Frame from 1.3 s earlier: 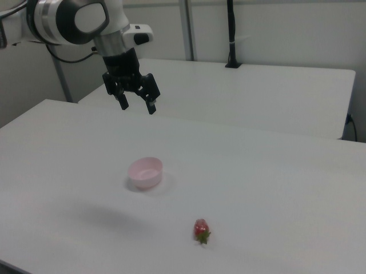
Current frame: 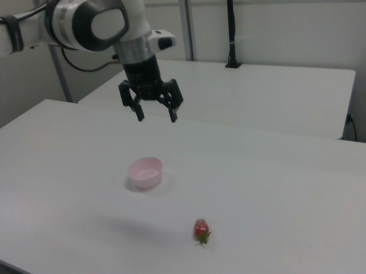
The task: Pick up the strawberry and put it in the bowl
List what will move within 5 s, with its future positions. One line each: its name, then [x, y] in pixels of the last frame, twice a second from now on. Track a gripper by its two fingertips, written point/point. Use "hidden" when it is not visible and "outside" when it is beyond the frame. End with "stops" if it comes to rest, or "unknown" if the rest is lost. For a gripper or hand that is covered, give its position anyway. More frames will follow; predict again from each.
red strawberry: [202, 231] [202, 231] [202, 231] [202, 231] [202, 230] [202, 230] [185, 205] [165, 177] [151, 162] [146, 168] [141, 173]
gripper: [174, 120]/[144, 120] [211, 163]/[179, 162] [223, 200]/[192, 200] [220, 228]/[191, 230] [217, 234]/[193, 236] [212, 234]/[198, 235] [211, 203]/[198, 205] [182, 166]/[170, 169] [152, 166]/[141, 168] [160, 158]/[135, 161] [141, 129]/[116, 129]

